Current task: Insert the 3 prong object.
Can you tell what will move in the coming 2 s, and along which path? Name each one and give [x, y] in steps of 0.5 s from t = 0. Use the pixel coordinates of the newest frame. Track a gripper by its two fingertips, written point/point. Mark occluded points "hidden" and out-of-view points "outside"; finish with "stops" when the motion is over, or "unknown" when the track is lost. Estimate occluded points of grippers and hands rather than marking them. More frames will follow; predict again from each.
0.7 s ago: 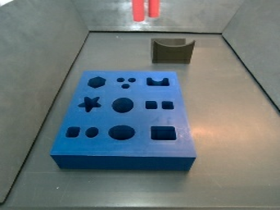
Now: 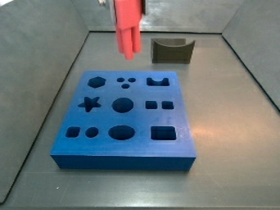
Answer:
red three-prong peg: [128, 25] [126, 47] [125, 55] [125, 59] [123, 67]
robot gripper: [115, 25]/[143, 14] [114, 51]/[140, 42] [114, 58]/[138, 49] [115, 62]/[138, 53] [112, 74]/[136, 66]

